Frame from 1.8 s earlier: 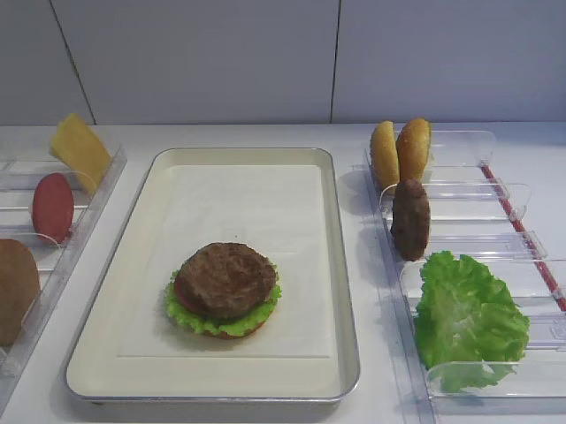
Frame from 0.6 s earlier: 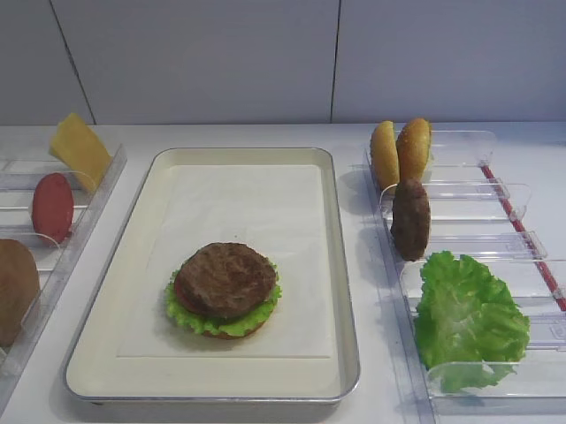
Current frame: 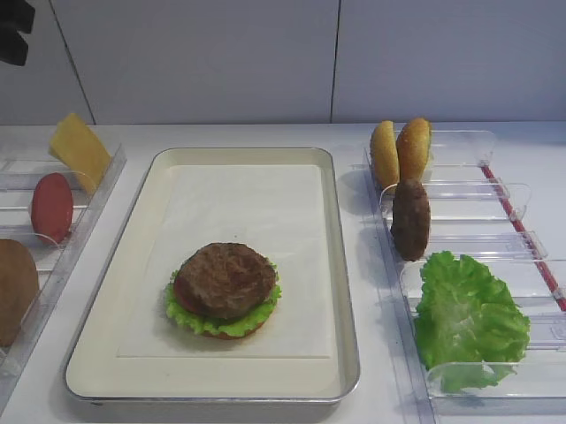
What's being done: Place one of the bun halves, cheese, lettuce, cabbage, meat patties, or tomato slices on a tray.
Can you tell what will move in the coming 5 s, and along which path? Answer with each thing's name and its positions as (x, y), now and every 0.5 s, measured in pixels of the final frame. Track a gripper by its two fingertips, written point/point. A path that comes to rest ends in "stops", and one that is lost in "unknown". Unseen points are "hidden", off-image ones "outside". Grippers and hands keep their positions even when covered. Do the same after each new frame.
yellow cheese slice: (80, 153) (80, 153) (80, 155) (79, 154) (68, 112) (58, 97) (60, 147) (117, 191) (204, 209) (255, 226) (256, 250)
robot's left gripper: outside/(15, 46) (47, 81)/(72, 84) (60, 118)/(83, 120) (76, 118)/(82, 118) (69, 84)/(69, 84) (45, 32)/(45, 32) (47, 84)/(47, 84) (100, 159)/(100, 159) (185, 157)/(185, 157) (244, 170)/(244, 170) (252, 207)/(252, 207)

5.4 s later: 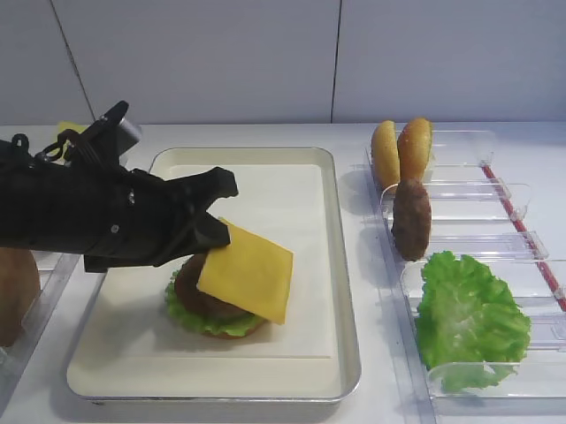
yellow cheese slice: (247, 271) (235, 259) (229, 257) (227, 261) (225, 264) (223, 267) stops
robot's left gripper: (223, 236)/(223, 236) (210, 228)/(210, 228) (205, 229)/(205, 229) (202, 237)/(202, 237) (198, 237)/(198, 237) (178, 234)/(214, 234) (179, 219)/(217, 225) (72, 152)/(110, 170) outside/(42, 139) outside outside

